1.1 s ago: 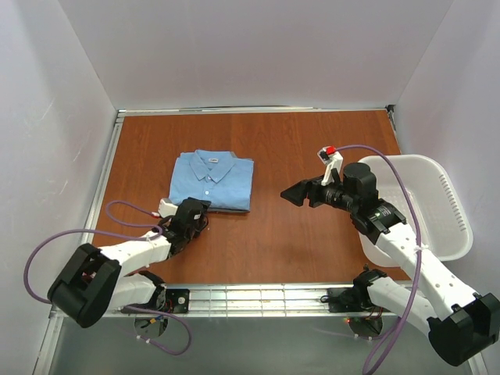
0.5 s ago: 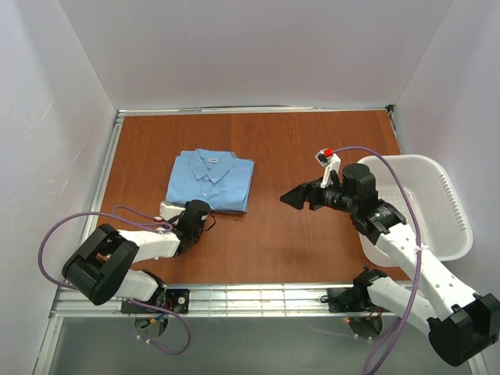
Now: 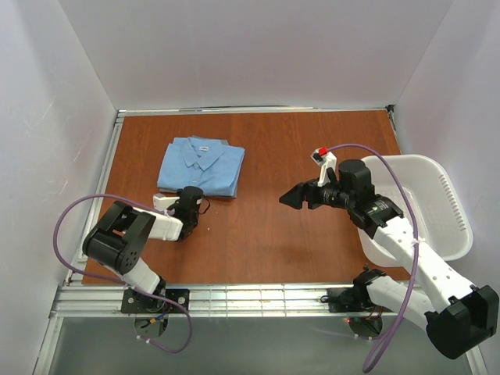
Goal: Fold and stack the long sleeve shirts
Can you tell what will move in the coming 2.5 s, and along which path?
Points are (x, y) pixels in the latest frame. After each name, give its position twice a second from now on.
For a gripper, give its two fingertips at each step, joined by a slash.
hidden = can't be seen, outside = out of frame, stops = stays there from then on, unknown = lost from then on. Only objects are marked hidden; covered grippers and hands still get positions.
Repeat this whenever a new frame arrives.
stack of folded shirts, light blue on top: (201, 167) (175, 145) (161, 135) (149, 128) stops
robot's left gripper: (201, 193)/(201, 193) (177, 167)/(177, 167) (158, 154)/(158, 154) (154, 153)/(152, 145) (152, 165)/(153, 142) (137, 160)/(157, 143)
robot's right gripper: (278, 197)/(296, 191) (278, 192)/(296, 184) (277, 189)/(296, 182) (277, 189)/(296, 182) (292, 179)/(317, 174) (349, 172)/(382, 172)

